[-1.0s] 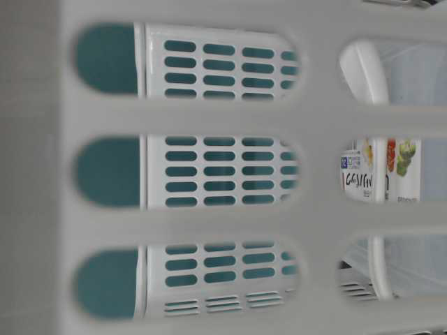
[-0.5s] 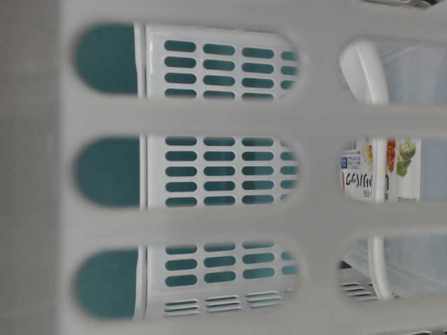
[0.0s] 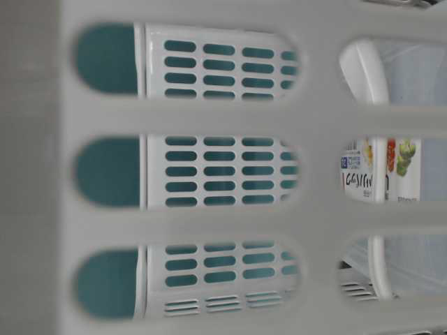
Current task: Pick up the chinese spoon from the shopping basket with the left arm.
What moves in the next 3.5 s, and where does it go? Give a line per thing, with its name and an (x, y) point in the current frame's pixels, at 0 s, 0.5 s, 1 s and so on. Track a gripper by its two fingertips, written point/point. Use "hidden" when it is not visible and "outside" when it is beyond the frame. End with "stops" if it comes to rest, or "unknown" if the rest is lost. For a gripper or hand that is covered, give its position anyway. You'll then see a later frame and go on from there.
white chinese spoon: (369, 148) (369, 148) (369, 148) (371, 148) (371, 148) (246, 154) (85, 161) hidden
black and white robot gripper: outside (201, 232)/(196, 239) (319, 162)/(317, 178) (391, 141)/(393, 161) (406, 152)/(408, 165) (273, 152)/(272, 164) (114, 142)/(108, 149) outside

